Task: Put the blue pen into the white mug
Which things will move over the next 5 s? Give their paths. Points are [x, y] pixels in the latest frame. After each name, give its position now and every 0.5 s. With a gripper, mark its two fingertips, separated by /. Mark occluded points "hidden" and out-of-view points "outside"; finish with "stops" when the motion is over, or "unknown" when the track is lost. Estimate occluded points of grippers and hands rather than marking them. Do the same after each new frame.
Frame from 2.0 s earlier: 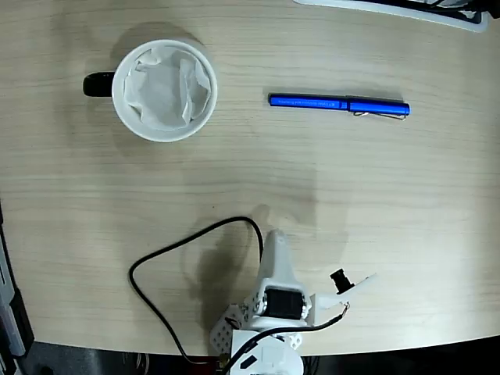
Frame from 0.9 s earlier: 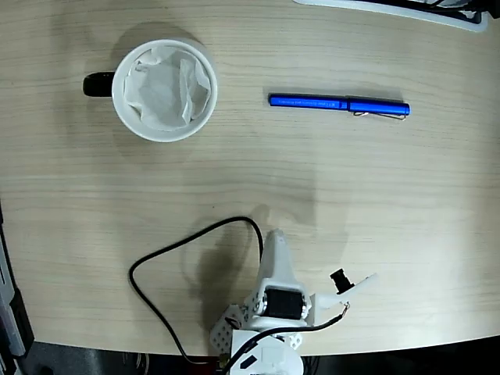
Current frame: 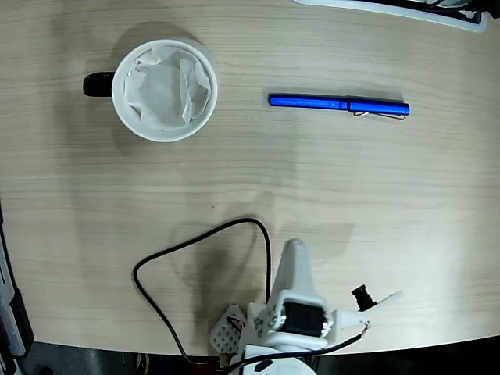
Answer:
blue pen: [339, 105] [339, 105] [339, 105] [339, 105] [339, 105] [339, 105] [339, 105] [339, 105] [340, 108] [341, 115] [345, 121]
white robot gripper: [295, 241]/[291, 244] [369, 199]/[363, 203] [416, 155]/[410, 162] [408, 138]/[404, 147] [405, 121]/[401, 137] [408, 105]/[403, 136] [400, 91]/[395, 132] [387, 87]/[386, 126] [387, 91]/[385, 126] [388, 103]/[386, 127] [392, 112]/[390, 129]

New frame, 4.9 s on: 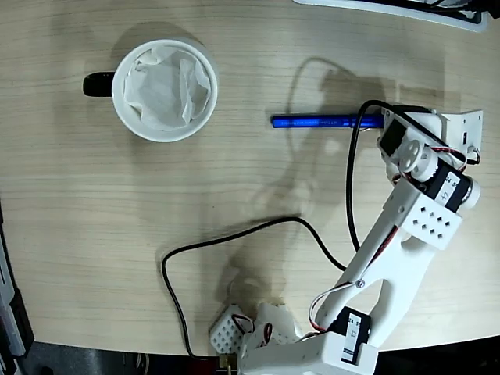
blue pen: [342, 121] [362, 119] [393, 123] [400, 125] [366, 108] [258, 118] [205, 128] [172, 135] [157, 133] [168, 129] [173, 130]
white robot gripper: [388, 112]/[387, 129] [412, 106]/[410, 128] [446, 105]/[448, 132] [441, 104]/[454, 136] [377, 94]/[410, 125] [241, 116]/[282, 118] [183, 134]/[221, 127] [149, 147]/[182, 139] [127, 152]/[159, 143] [112, 166]/[159, 153] [131, 229]/[164, 215]

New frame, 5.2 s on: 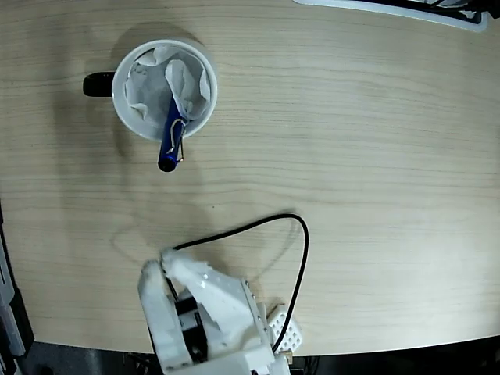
white robot gripper: [151, 264]/[167, 253] [273, 235]/[281, 229] [298, 204]/[297, 208] [294, 210]/[292, 214] [288, 221]/[286, 225] [281, 232]/[280, 236] stops

